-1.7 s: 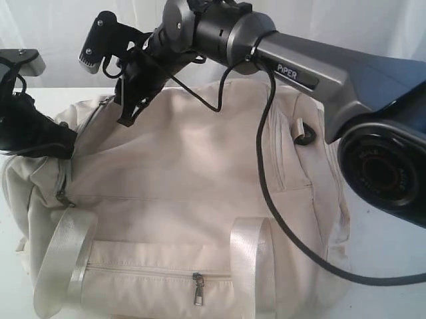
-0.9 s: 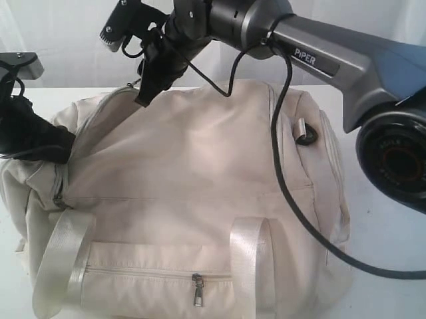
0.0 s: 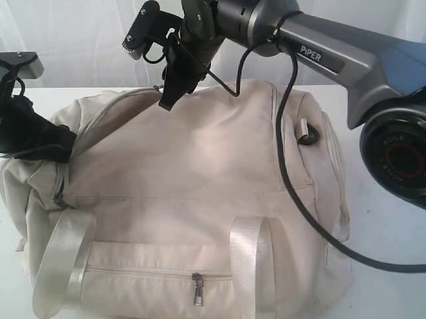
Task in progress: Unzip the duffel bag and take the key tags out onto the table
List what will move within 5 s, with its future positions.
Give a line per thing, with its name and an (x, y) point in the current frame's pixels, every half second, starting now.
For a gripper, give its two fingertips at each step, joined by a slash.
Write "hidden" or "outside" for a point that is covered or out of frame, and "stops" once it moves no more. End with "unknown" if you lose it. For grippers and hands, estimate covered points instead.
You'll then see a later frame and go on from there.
robot's left gripper: (63, 159)/(68, 158) (63, 158)/(68, 158) (63, 159)/(68, 158) (63, 159)/(68, 158) (61, 156)/(71, 156) (66, 55)/(100, 62) (149, 41)/(165, 57) (207, 50)/(214, 72) (222, 32)/(238, 69) (234, 63)/(243, 86) (231, 79)/(232, 82)
robot's right gripper: (177, 89)/(186, 73) (209, 83)/(219, 68) (231, 75)/(242, 60) (282, 69)/(297, 57) (282, 75)/(297, 64) (277, 78)/(292, 67) (281, 77)/(296, 67) (278, 77)/(294, 68) (278, 77)/(294, 68) (277, 78)/(292, 69) (273, 65)/(289, 56)

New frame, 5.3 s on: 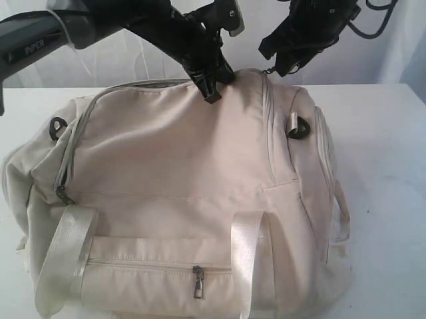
robot's left gripper: (229, 76)/(230, 79) (227, 75)/(229, 79) (227, 75)/(229, 79) (228, 78)/(230, 81) (229, 83)/(230, 86) (226, 73)/(227, 76) (218, 84)/(219, 88) (217, 80)/(218, 83) (201, 52)/(211, 70) (137, 42)/(150, 54) (86, 72)/(97, 77)
robot's right gripper: (279, 72)/(296, 64) (278, 92)/(295, 85) (274, 124)/(292, 119) (296, 201)/(315, 193) (292, 243)/(307, 230) (286, 252)/(310, 225) (288, 162)/(317, 136) (289, 141)/(320, 115) (289, 141)/(320, 114) (286, 90)/(319, 70) (294, 69)/(303, 65)

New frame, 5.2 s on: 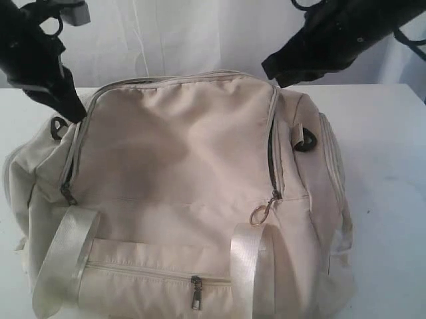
robot's left gripper: (80, 115)/(85, 117) (68, 103)/(70, 104) (76, 150)/(78, 151) (77, 148)/(78, 149) (66, 140)/(68, 142) (49, 115)/(51, 117) (50, 115)/(51, 117) (49, 118)/(51, 119) outside stops
robot's right gripper: (279, 82)/(286, 79) (243, 95)/(274, 85) (230, 101)/(252, 98) (214, 98)/(216, 98) (212, 195)/(213, 193) outside outside (243, 235)/(263, 201) (177, 125)/(206, 108) (158, 141)/(189, 125) (157, 157)/(188, 143)

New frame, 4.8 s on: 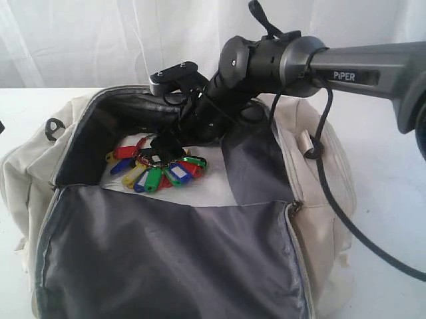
ring of colourful key tags: (156, 163) (146, 169) (140, 173) (153, 146) (172, 126) (209, 100) (269, 76) (312, 100) (341, 152) (369, 204) (378, 229)
robot's left gripper: outside outside/(1, 133) outside/(1, 133) outside/(1, 133) outside/(1, 133) outside/(1, 133) outside/(1, 133) outside/(1, 133) (3, 132)/(6, 133) stops
robot's right gripper: (161, 157)/(191, 142) (147, 162)/(171, 150) (151, 157)/(163, 151) (142, 93)/(157, 87) (155, 77)/(169, 70) (185, 39)/(200, 30) (258, 6)/outside (351, 10)/(371, 1) (397, 104)/(419, 96) (390, 157)/(410, 152) (372, 187)/(391, 183)

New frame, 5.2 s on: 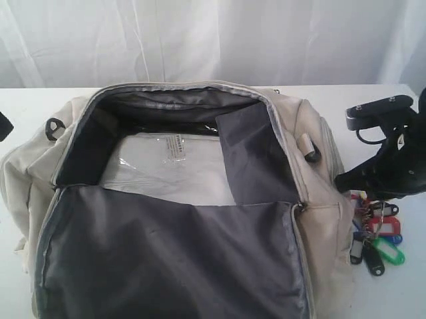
ring of colourful key tags: (377, 233) (389, 252) (386, 246) (382, 236) stops
robot's left gripper: (3, 132)/(6, 133) (5, 132)/(7, 133) (7, 132)/(10, 133) (7, 132)/(10, 133) (15, 131)/(18, 132) (25, 97)/(28, 98) (25, 97)/(28, 98) (6, 80)/(9, 81) outside outside outside
robot's right gripper: (369, 196)/(387, 192) (362, 218)/(379, 215) (343, 183)/(361, 182) (350, 111)/(391, 108) outside outside stops

